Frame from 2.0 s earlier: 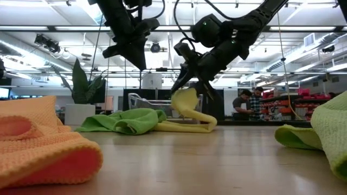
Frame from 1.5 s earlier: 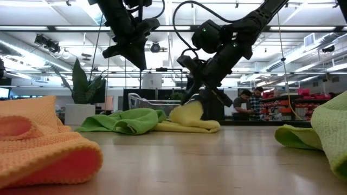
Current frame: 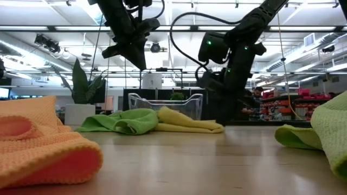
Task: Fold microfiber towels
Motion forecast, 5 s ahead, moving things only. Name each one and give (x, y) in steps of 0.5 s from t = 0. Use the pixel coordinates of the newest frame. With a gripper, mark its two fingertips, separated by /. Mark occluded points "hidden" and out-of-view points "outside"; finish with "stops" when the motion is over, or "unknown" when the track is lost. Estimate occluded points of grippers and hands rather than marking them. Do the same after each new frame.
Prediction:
yellow microfiber towel: (188, 122) (213, 123) (229, 124) (232, 124) stops
green microfiber towel: (125, 121) (125, 121) (125, 121) (125, 121) (125, 121) (125, 121) (128, 121) (132, 120) (134, 120) (136, 120) (139, 120)
robot's left gripper: (144, 71)/(145, 70) (144, 69)/(146, 68) (144, 69)/(146, 68) (159, 93)/(162, 91) (175, 103)/(184, 97) (178, 121)/(191, 112) (194, 124)/(206, 111) (203, 131)/(216, 118) (202, 133)/(213, 123) (204, 129)/(208, 126) (210, 125)/(211, 124)
robot's right gripper: (219, 127)/(221, 128) (242, 135)/(243, 135) (256, 117)/(257, 117) (249, 88)/(251, 88) (260, 80)/(266, 85) (261, 80)/(266, 86) (264, 83)/(270, 88) (264, 82)/(270, 88) (264, 82)/(270, 88) (264, 84)/(272, 90) (267, 112)/(277, 116)

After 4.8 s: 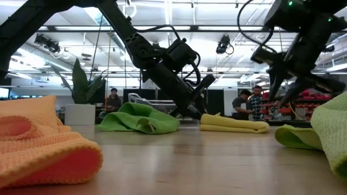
yellow microfiber towel: (234, 124) (236, 124) (240, 124) (243, 125) (241, 124) (238, 124) (237, 124) (237, 124) (237, 122) (233, 110) (224, 89)
robot's left gripper: (209, 125)/(210, 124) (212, 125)/(213, 124) (211, 128)/(214, 126) (212, 129)/(215, 126) (210, 130)/(217, 125) (209, 131)/(218, 124) (210, 131)/(216, 125) (212, 128)/(213, 128) (215, 120)/(216, 119) (218, 98)/(218, 98) (210, 79)/(211, 79)
robot's right gripper: (269, 103)/(279, 108) (266, 121)/(277, 125) (266, 129)/(276, 134) (265, 130)/(275, 136) (260, 128)/(269, 134) (253, 124)/(261, 130) (248, 127)/(256, 133) (253, 131)/(254, 132) (251, 122)/(252, 122) (242, 100)/(243, 100) (235, 80)/(235, 80)

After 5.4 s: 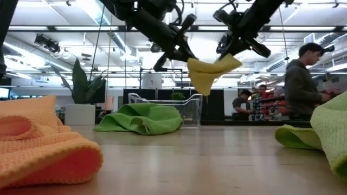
yellow microfiber towel: (210, 72) (196, 66) (176, 81) (168, 96) (170, 108) (171, 112) (171, 116) (172, 118) (178, 117) (193, 117) (219, 120)
clear plastic bin: (165, 109) (165, 109) (165, 109) (165, 109) (165, 109) (166, 109) (165, 109) (165, 109) (171, 108) (186, 107) (210, 109)
robot's left gripper: (197, 63)/(197, 63) (181, 62)/(181, 62) (161, 76)/(161, 76) (155, 85)/(155, 85) (156, 103)/(156, 103) (153, 107)/(155, 106) (149, 108)/(156, 103) (154, 106)/(161, 101) (156, 64)/(161, 59) (147, 56)/(152, 51) (144, 57)/(149, 53)
robot's right gripper: (221, 61)/(222, 61) (206, 52)/(206, 53) (183, 68)/(183, 68) (179, 88)/(179, 88) (183, 105)/(183, 105) (183, 104)/(184, 105) (181, 102)/(187, 106) (186, 95)/(191, 98) (191, 99)/(192, 99) (215, 106)/(216, 106) (240, 106)/(240, 106)

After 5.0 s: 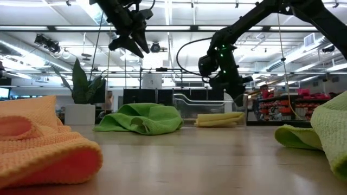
yellow microfiber towel: (219, 120) (240, 120) (260, 120) stops
green microfiber towel: (141, 120) (141, 120) (141, 120) (141, 120) (141, 120) (141, 120) (141, 120) (141, 120) (141, 120) (143, 118) (143, 106)
clear plastic bin: (210, 109) (231, 110) (251, 111) stops
robot's left gripper: (144, 57)/(149, 53) (143, 57)/(148, 54) (148, 54)/(153, 50) (144, 55)/(148, 51) (125, 55)/(129, 52) (117, 81)/(126, 73) (112, 111)/(126, 102) (125, 130)/(143, 119) (138, 130)/(153, 120) (153, 117)/(157, 114) (162, 68)/(163, 67)
robot's right gripper: (240, 106)/(240, 106) (264, 107)/(264, 107) (273, 101)/(273, 101) (243, 78)/(244, 78) (233, 35)/(234, 36) (246, 43)/(246, 44) (250, 47)/(250, 51) (246, 33)/(246, 39) (245, 32)/(245, 37) (245, 32)/(245, 37) (237, 39)/(237, 44)

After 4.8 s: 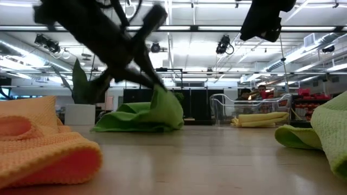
green microfiber towel: (145, 114) (139, 93) (171, 81) (189, 72) (186, 69) (187, 67) (192, 66) (195, 66) (192, 64) (187, 62) (187, 59)
robot's left gripper: (164, 92)/(165, 91) (151, 25)/(151, 25) outside outside outside outside outside outside outside outside outside
robot's right gripper: (243, 34)/(243, 39) (234, 43)/(234, 47) (236, 20)/(235, 26) (223, 4)/(222, 11) (215, 33)/(216, 41) (211, 30)/(213, 40) (212, 42)/(213, 50) (214, 48)/(215, 55) (210, 46)/(210, 53) (203, 41)/(204, 47) (205, 40)/(205, 41)

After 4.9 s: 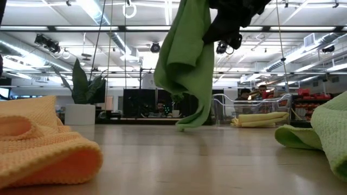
green microfiber towel: (186, 59) (192, 58) (205, 55) (193, 59) (175, 66) (187, 67) (195, 67) (198, 66) (202, 64) (202, 61) (204, 56)
robot's right gripper: (205, 41)/(205, 41) (216, 39)/(216, 39) (250, 24)/(250, 24) (268, 24)/(268, 24) (259, 16)/(260, 17) (229, 30)/(229, 37) (224, 14)/(225, 28) (211, 31)/(213, 41) (207, 25)/(208, 36) (206, 29)/(207, 40) (210, 34)/(211, 41)

